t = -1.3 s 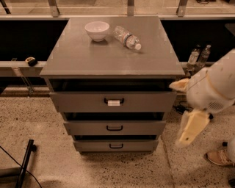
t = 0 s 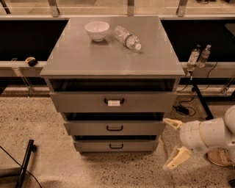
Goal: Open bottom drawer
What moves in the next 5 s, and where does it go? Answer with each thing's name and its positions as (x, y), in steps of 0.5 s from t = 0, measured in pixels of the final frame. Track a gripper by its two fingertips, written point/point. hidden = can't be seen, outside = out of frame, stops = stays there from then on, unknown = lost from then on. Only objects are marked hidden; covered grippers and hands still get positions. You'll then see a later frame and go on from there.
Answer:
white gripper with yellow fingers: (163, 120)/(165, 169) (162, 122)/(163, 169) (161, 124)/(162, 170) (159, 129)/(159, 172) (154, 130)/(155, 171) (149, 129)/(151, 170) (147, 132)/(151, 171) (144, 137)/(152, 172) (142, 141)/(152, 174) (142, 140)/(152, 173) (142, 138)/(149, 170)

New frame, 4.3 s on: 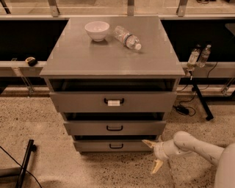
gray drawer with black handle: (116, 144) (116, 144) (116, 144) (116, 144) (116, 144) (116, 144) (116, 145) (116, 147) (116, 149) stops
white gripper with yellow fingers: (142, 140)/(152, 173) (142, 139)/(150, 171) (142, 136)/(146, 167) (142, 135)/(144, 162) (142, 135)/(144, 159) (142, 138)/(142, 154) (141, 141)/(142, 151) (140, 142)/(141, 155) (138, 142)/(141, 159) (140, 136)/(144, 164) (140, 136)/(144, 165)

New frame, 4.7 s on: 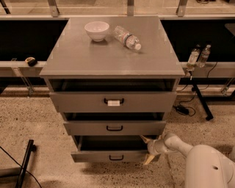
gray drawer with black handle: (116, 149) (116, 149) (116, 149) (116, 150) (116, 152) (116, 154) (116, 156) (116, 160) (116, 163) stops
white gripper with yellow fingers: (140, 135)/(144, 164) (140, 136)/(144, 165) (140, 140)/(146, 169) (140, 145)/(147, 174) (140, 150)/(145, 175) (139, 156)/(144, 177) (140, 162)/(142, 180) (140, 169)/(141, 185) (140, 175)/(142, 187) (137, 175)/(141, 187) (134, 166)/(140, 186)

